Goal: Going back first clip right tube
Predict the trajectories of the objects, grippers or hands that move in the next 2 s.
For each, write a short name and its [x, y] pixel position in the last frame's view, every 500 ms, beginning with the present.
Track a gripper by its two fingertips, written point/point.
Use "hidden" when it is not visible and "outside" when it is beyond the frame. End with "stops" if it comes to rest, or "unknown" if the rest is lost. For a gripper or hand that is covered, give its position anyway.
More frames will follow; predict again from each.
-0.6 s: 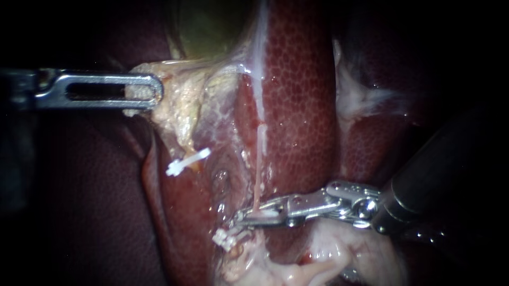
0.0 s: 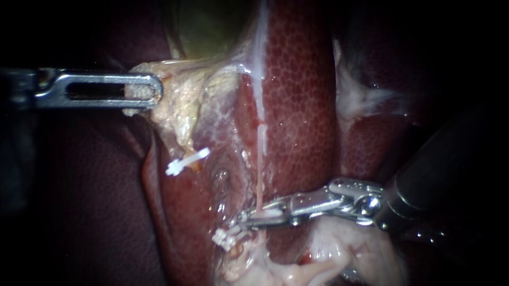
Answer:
gallbladder with pale fatty neck: [199, 64] [199, 64] [199, 64] [201, 64] [216, 56]
straight white surgical clip: [187, 162] [188, 160] [187, 161] [192, 163] [228, 166]
left gripper: [163, 91]/[159, 87] [163, 91]/[159, 87] [163, 91]/[159, 87] [169, 94]/[166, 90] [217, 110]/[214, 106]
right gripper: [243, 215]/[238, 224] [258, 191]/[257, 223] [297, 161]/[299, 199] [321, 126]/[324, 176] [321, 133]/[324, 182]

